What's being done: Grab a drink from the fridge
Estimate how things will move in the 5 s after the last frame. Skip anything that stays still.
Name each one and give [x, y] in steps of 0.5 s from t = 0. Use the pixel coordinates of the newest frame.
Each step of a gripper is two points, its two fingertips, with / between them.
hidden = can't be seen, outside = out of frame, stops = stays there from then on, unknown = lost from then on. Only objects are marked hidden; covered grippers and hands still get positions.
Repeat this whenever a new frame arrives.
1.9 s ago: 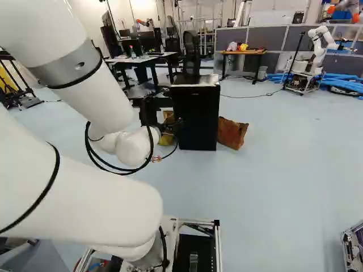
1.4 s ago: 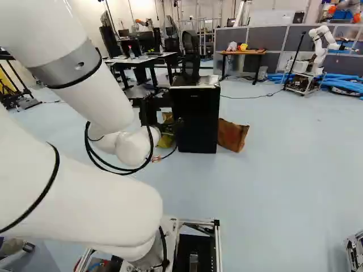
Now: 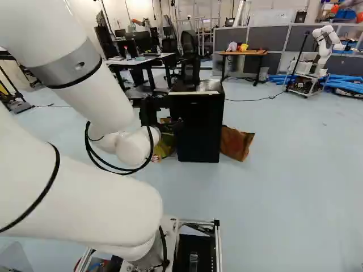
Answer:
black mini fridge door: [197, 130] [199, 133] [200, 136] [199, 138] [197, 140] [195, 142] stops

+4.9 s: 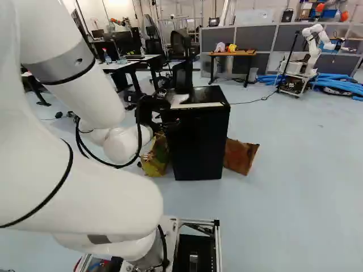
black gripper with orange fingertips: [179, 119]/[152, 114] [174, 117]/[147, 111] [170, 116]/[142, 109] [166, 114]/[140, 108] [163, 112]/[137, 108] [161, 111]/[134, 106] [159, 110]/[133, 105] [161, 114]/[137, 108] [163, 119]/[141, 112] [165, 121]/[144, 115] [165, 120]/[146, 113]

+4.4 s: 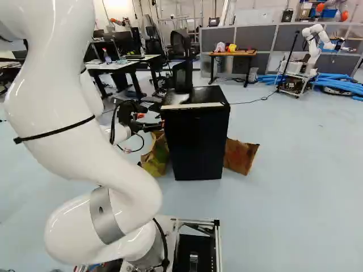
black gripper with orange fingertips: [164, 121]/[144, 115] [165, 120]/[146, 113] [165, 119]/[147, 112] [166, 119]/[149, 111] [167, 120]/[150, 112] [167, 122]/[151, 114] [168, 123]/[152, 117] [168, 122]/[153, 116] [169, 122]/[153, 115] [170, 121]/[154, 114] [171, 120]/[156, 113]

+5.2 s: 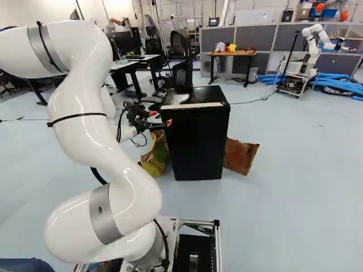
black mini fridge door: [197, 144] [197, 144] [197, 144] [197, 144] [197, 145] [197, 147] [197, 148] [197, 149] [198, 151] [201, 154] [204, 156]
black gripper with orange fingertips: [172, 120]/[157, 113] [174, 120]/[159, 112] [175, 120]/[160, 112] [176, 120]/[161, 112] [176, 121]/[161, 112] [177, 124]/[161, 114] [178, 126]/[162, 116] [179, 128]/[162, 119] [180, 135]/[163, 125] [183, 142]/[168, 131] [189, 150]/[176, 136]

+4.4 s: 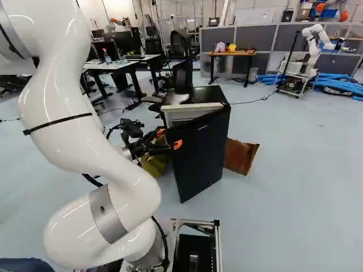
black mini fridge door: [200, 154] [203, 156] [206, 158] [210, 160] [214, 162] [219, 163] [225, 164] [233, 164] [241, 164] [247, 164] [252, 163]
black gripper with orange fingertips: [182, 141]/[166, 130] [188, 148]/[174, 135] [194, 156]/[182, 140] [201, 163]/[191, 145] [206, 171]/[204, 147] [211, 177]/[216, 150] [218, 179]/[229, 151] [228, 179]/[243, 152] [238, 178]/[257, 153] [251, 176]/[271, 152] [262, 172]/[281, 149]

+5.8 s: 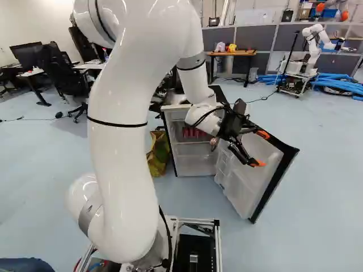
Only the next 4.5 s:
black gripper with orange fingertips: [265, 164]/[269, 138] [260, 153]/[253, 128] [247, 142]/[234, 121] [237, 133]/[219, 118] [227, 129]/[206, 119] [217, 128]/[196, 121] [210, 128]/[189, 123] [203, 128]/[183, 125] [201, 130]/[182, 127] [200, 131]/[183, 129]

